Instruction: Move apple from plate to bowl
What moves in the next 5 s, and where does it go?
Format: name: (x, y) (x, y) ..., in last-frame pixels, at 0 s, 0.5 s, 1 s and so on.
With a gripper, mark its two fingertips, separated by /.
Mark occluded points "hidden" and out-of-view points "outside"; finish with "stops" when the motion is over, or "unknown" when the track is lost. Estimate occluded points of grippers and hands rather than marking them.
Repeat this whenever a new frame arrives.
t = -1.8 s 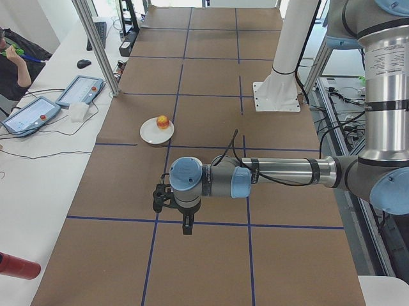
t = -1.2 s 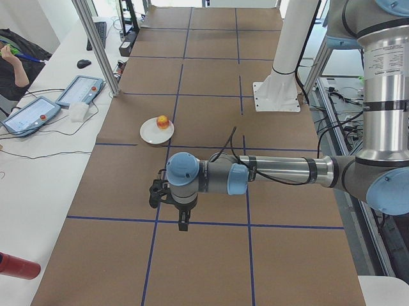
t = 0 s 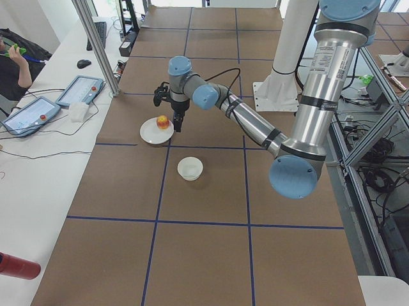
red-yellow apple: (163, 122) (163, 122) (163, 122) (163, 122) (163, 122) (162, 122) (159, 121) (164, 126) (172, 137) (181, 151) (190, 166)
black robot gripper: (177, 131)/(178, 122) (168, 124)/(169, 116) (162, 121)/(164, 113) (162, 123)/(163, 116) (161, 126)/(163, 118) (160, 127)/(162, 120) (158, 126)/(159, 119) (163, 131)/(164, 123) (171, 143)/(172, 134) (180, 158)/(181, 149) (190, 173)/(190, 164)

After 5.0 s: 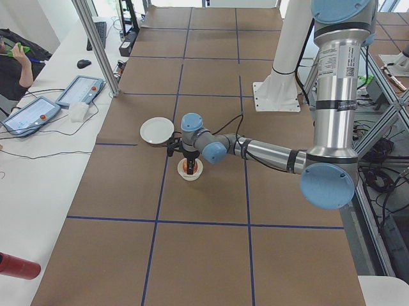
black robot gripper: (190, 173)/(190, 164) (189, 173)/(190, 163) (189, 174)/(190, 163) (189, 174)/(190, 162) (184, 169)/(185, 157) (178, 165)/(180, 154) (182, 187)/(184, 175) (186, 210)/(188, 196) (190, 227)/(191, 212) (192, 236)/(193, 221) (192, 236)/(193, 220)

